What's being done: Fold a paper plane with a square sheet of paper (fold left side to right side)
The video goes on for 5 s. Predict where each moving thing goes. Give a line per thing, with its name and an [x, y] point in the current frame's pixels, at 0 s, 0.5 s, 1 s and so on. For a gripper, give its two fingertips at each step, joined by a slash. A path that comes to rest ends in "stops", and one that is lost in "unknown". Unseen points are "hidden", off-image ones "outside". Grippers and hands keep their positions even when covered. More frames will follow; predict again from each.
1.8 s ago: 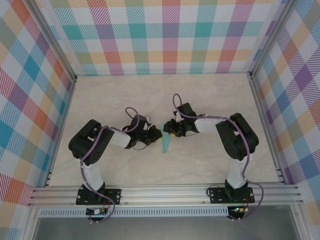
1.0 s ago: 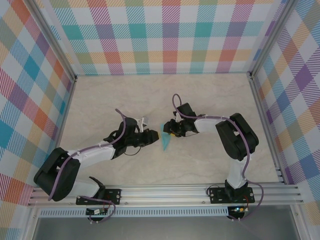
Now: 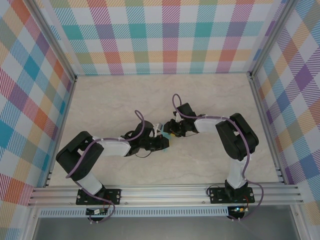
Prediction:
robot's left gripper: [169, 145]/[170, 145] [168, 148]/[169, 148] [168, 150]/[168, 150] [168, 153]/[169, 152] [165, 159]/[165, 159] [164, 147]/[165, 147] [168, 149]/[168, 149] stops
robot's right gripper: [164, 131]/[169, 133] [164, 131]/[169, 133] [164, 131]/[169, 133] [165, 133]/[170, 134] [165, 133]/[170, 135] [165, 133]/[170, 135] [165, 133]/[170, 135] [168, 130]/[171, 131] [171, 141]/[172, 141] [167, 140]/[169, 141] [168, 139]/[169, 139]

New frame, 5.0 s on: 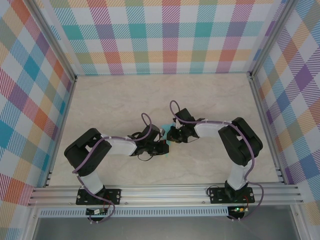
robot's left gripper: [168, 151]/[168, 151] [168, 151]/[168, 151] [168, 149]/[168, 149] [168, 148]/[168, 148] [168, 148]/[168, 148] [168, 149]/[168, 149] [167, 149]/[167, 149] [168, 148]/[168, 148] [170, 143]/[170, 143] [170, 143]/[170, 143] [168, 146]/[168, 146]
robot's right gripper: [168, 139]/[169, 139] [168, 138]/[170, 138] [169, 132]/[171, 132] [171, 127]/[173, 127] [178, 117]/[179, 117] [175, 122]/[176, 123] [167, 129]/[168, 129] stops

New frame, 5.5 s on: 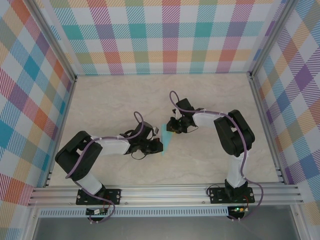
teal paper sheet: [167, 134] [167, 134] [167, 134] [162, 131] [178, 141] [182, 142] [182, 142] [181, 142] [179, 140] [176, 125] [173, 111]
robot's left gripper: [163, 149]/[163, 149] [147, 130]/[153, 130] [133, 131]/[141, 130] [132, 132]/[141, 130] [130, 132]/[139, 130] [126, 131]/[141, 128] [124, 132]/[142, 128] [124, 132]/[142, 128] [124, 131]/[141, 128] [124, 131]/[142, 129] [124, 132]/[142, 130]
robot's right gripper: [168, 130]/[170, 131] [170, 122]/[179, 124] [163, 136]/[176, 136] [167, 132]/[167, 132] [182, 142]/[185, 142] [179, 138]/[190, 137] [175, 148]/[187, 147] [178, 149]/[183, 149] [179, 149]/[181, 149] [175, 115]/[176, 115] [171, 110]/[172, 109]

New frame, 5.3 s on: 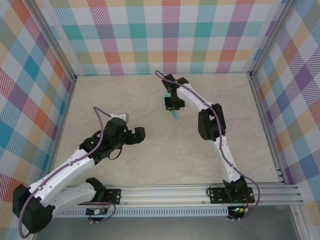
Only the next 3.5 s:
robot's left gripper: [124, 132]/[142, 131] [124, 132]/[142, 131] [124, 132]/[142, 131] [123, 131]/[141, 130] [96, 120]/[113, 113] [92, 128]/[109, 123] [101, 123]/[118, 121] [101, 120]/[117, 118]
robot's right gripper: [172, 110]/[173, 110] [171, 113]/[172, 113] [169, 115]/[172, 115] [167, 110]/[176, 109] [198, 114]/[218, 114] [221, 128]/[239, 132] [212, 117]/[229, 118] [212, 116]/[229, 117]

